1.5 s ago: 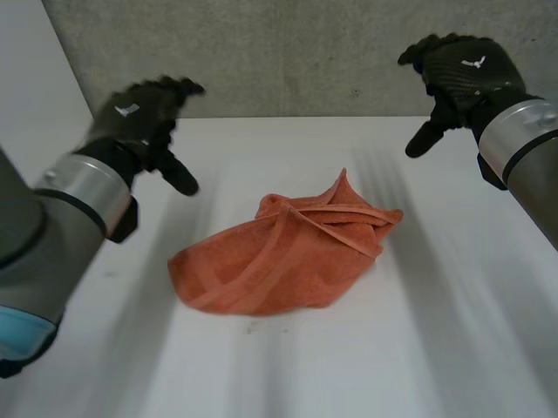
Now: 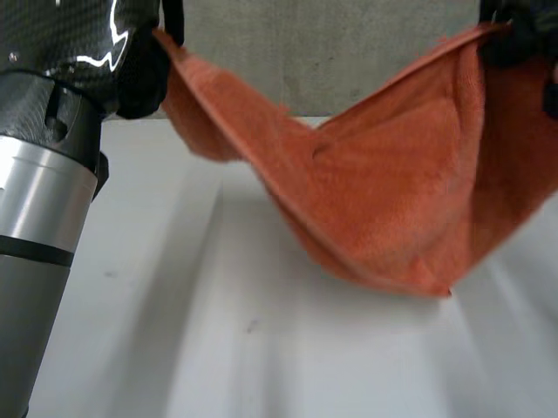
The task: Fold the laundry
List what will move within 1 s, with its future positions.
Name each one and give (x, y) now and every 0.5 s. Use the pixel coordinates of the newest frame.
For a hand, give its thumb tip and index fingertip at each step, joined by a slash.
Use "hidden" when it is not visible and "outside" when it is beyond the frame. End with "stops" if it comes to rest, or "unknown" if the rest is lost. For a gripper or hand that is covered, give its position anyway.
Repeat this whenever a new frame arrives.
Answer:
orange towel: (382, 174) (336, 211) (326, 219)
left robot hand: (160, 46)/(176, 41) (166, 64)/(180, 59) (168, 67)/(180, 64)
right robot hand: (484, 53)/(487, 26) (442, 165)/(436, 101) (403, 279)/(389, 215)

